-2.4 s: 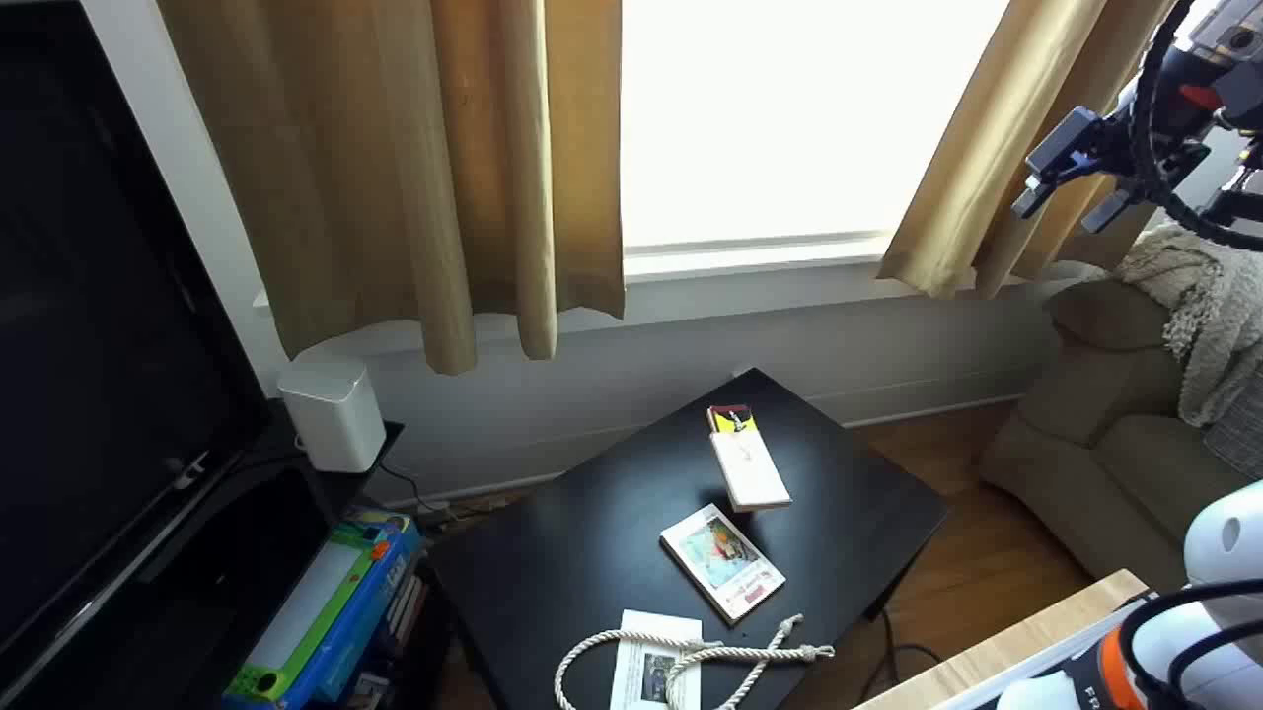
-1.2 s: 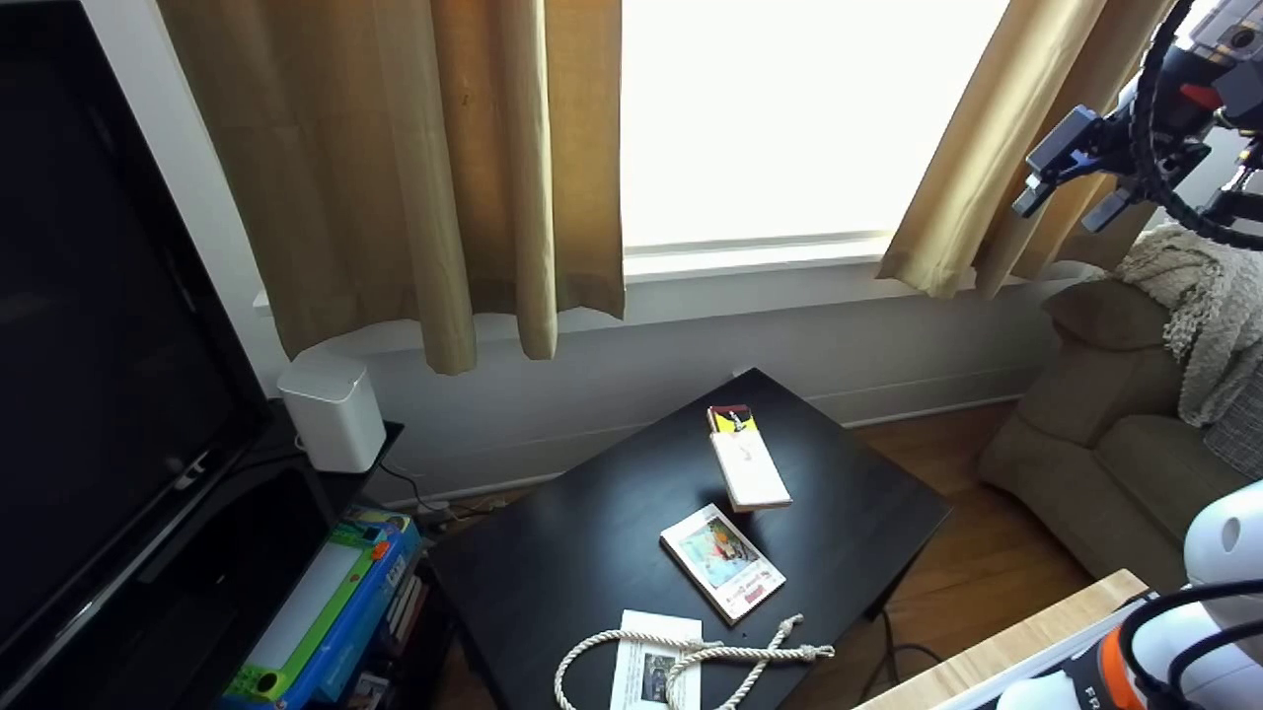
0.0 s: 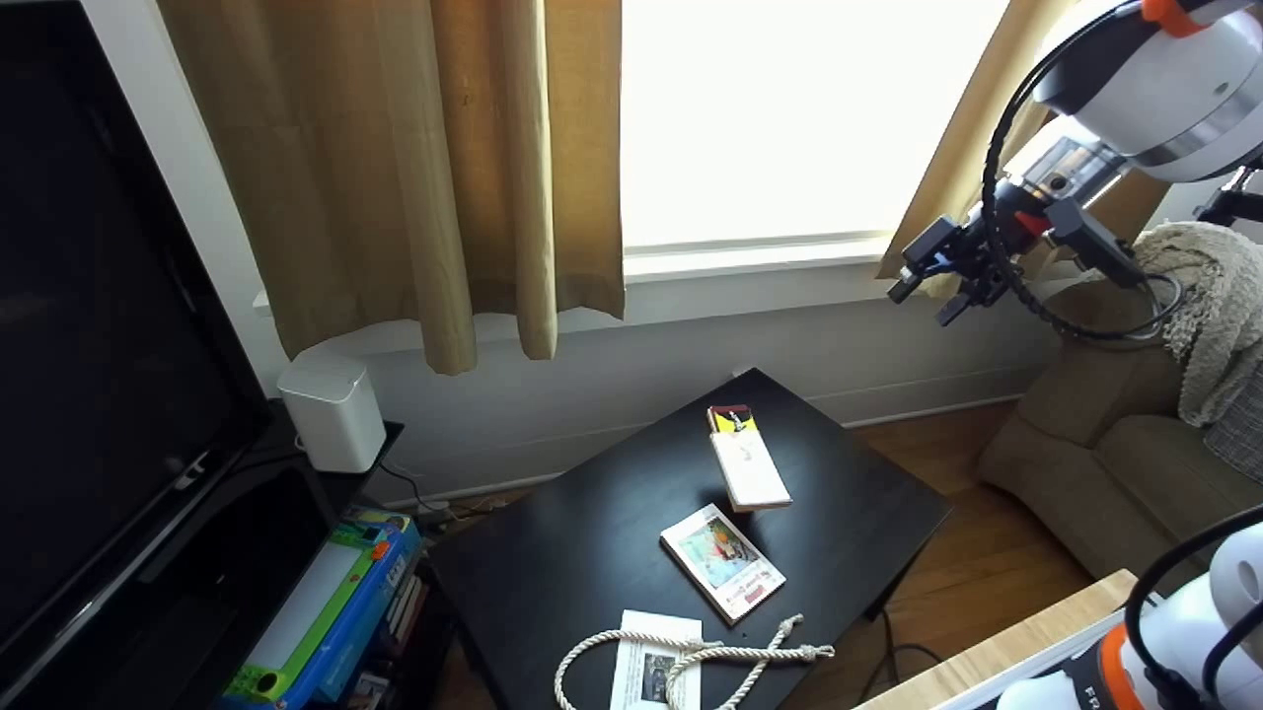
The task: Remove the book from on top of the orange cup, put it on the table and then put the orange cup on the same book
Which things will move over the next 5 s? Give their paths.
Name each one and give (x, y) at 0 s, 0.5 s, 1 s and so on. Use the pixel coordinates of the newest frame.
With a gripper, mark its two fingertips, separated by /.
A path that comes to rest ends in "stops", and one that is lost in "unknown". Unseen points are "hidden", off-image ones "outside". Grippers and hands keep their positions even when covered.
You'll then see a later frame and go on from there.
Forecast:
gripper: (938, 322)/(896, 302) (899, 370)/(863, 353) (899, 368)/(862, 351) (918, 384)/(878, 364) (855, 407)/(822, 384) (817, 427)/(787, 406) (815, 426)/(785, 406) (812, 436)/(783, 415) (805, 448)/(779, 427) (794, 461)/(770, 439) (782, 466)/(761, 443)

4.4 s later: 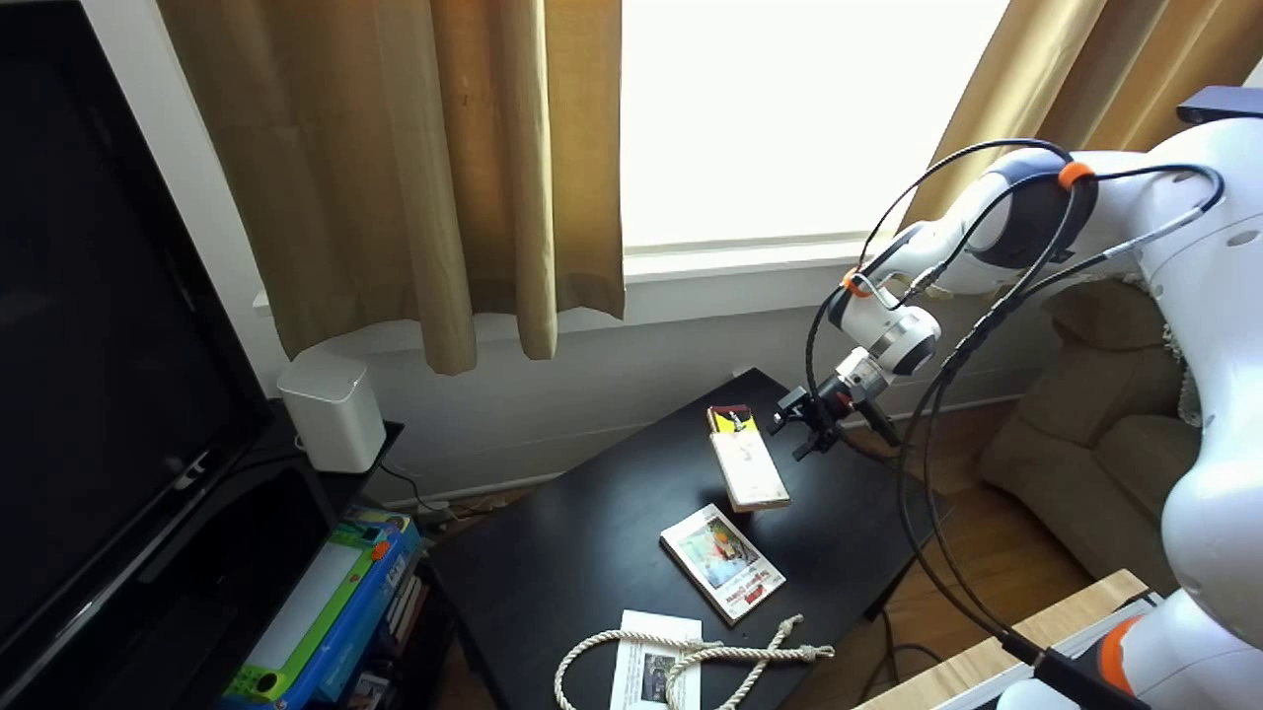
cream paperback book: (750, 469) (750, 469) (750, 469) (747, 468) (743, 470) (742, 471) (749, 470) (760, 473) (758, 466) (750, 452) (741, 438)
gripper: (796, 459)/(772, 437) (784, 466)/(763, 443) (775, 468)/(755, 445) (764, 468)/(754, 455) (756, 457)/(753, 452) (757, 457)/(754, 452) (762, 456)/(759, 451) (775, 463)/(773, 458) (777, 464)/(775, 459) (772, 452)/(770, 446) (753, 428)/(752, 423)

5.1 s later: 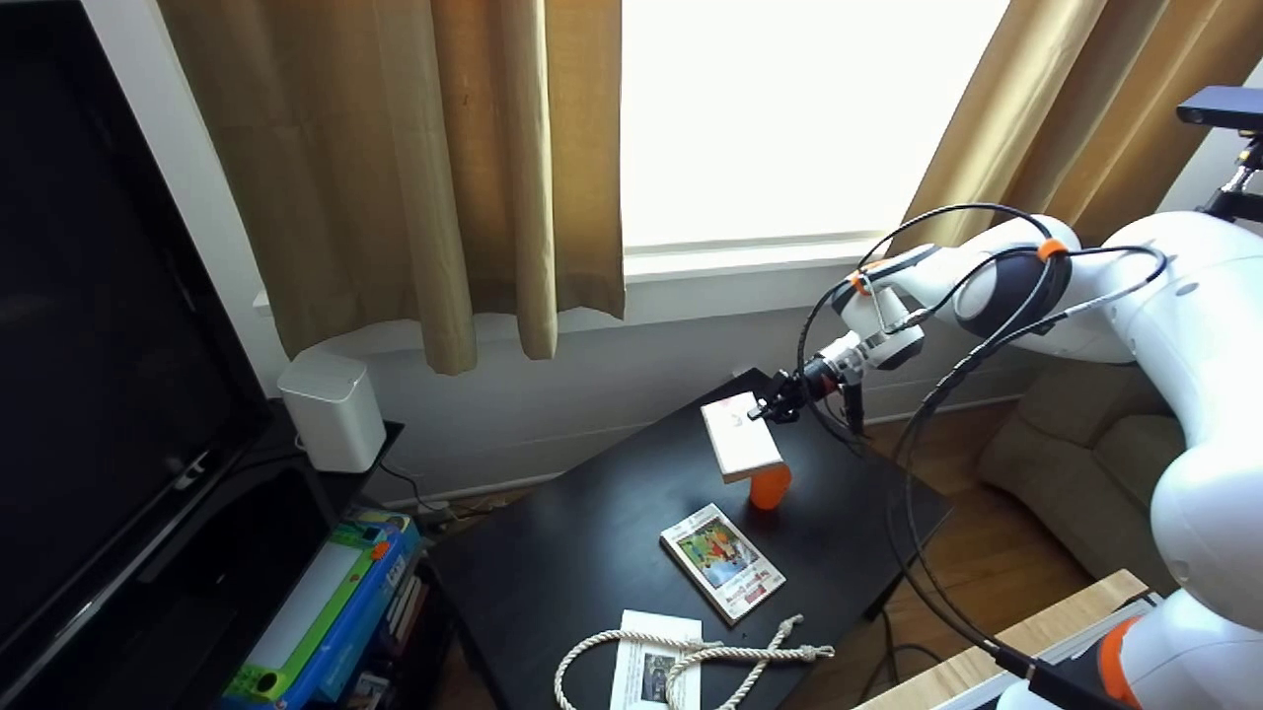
cream paperback book: (740, 436) (778, 451) (817, 467) (852, 482) (846, 499) (841, 515) stops
gripper: (754, 427)/(752, 421) (797, 422)/(795, 417) (850, 439)/(848, 434) (865, 470)/(862, 465) (855, 490)/(851, 485) (859, 501)/(851, 494) (878, 501)/(855, 484) (872, 473)/(845, 455) (831, 455)/(800, 442) (820, 460)/(785, 455) (818, 460)/(785, 460)

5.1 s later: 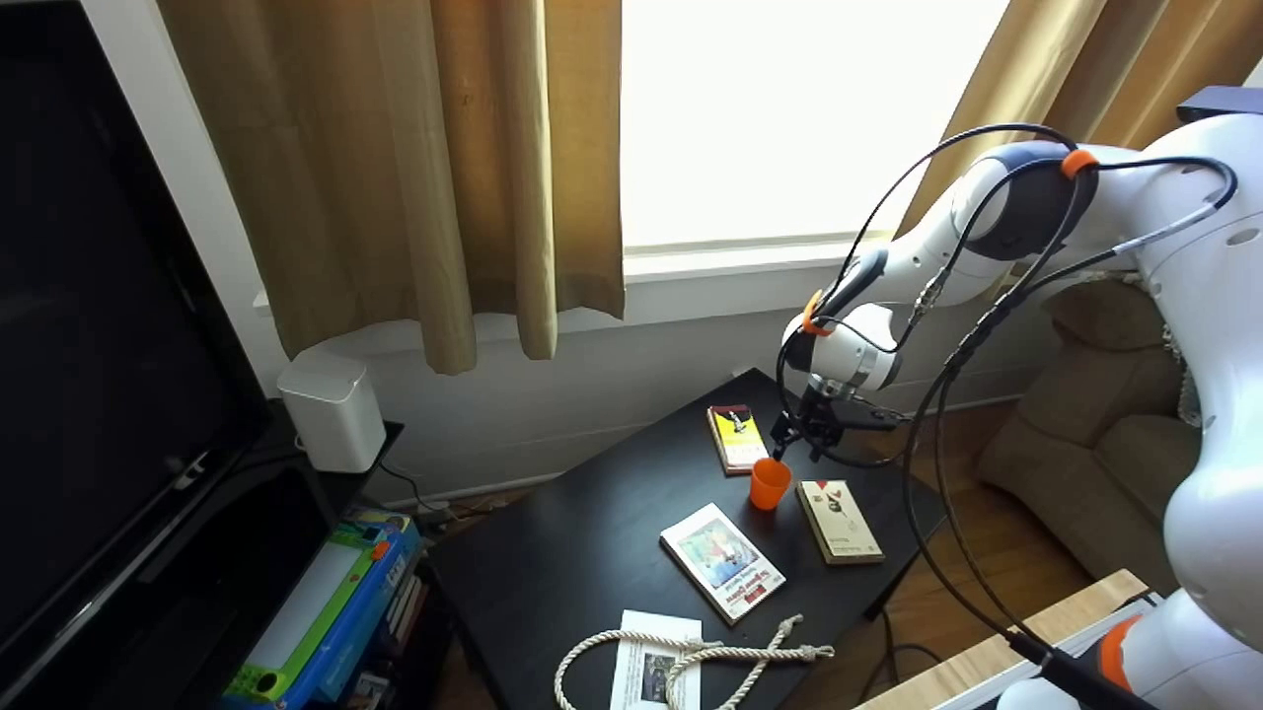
orange cup: (770, 483) (770, 483) (772, 479) (788, 476) (804, 472) (820, 473) (836, 484) (849, 494) (853, 501) (856, 507) (858, 511)
gripper: (813, 460)/(779, 460) (801, 471)/(775, 472) (795, 477)/(788, 477) (798, 468)/(797, 468) (823, 454)/(821, 454) (844, 472)/(842, 472) (863, 483)/(861, 483) (869, 493)/(867, 493) (874, 506)/(872, 506) (886, 504)/(873, 503) (897, 486)/(861, 482)

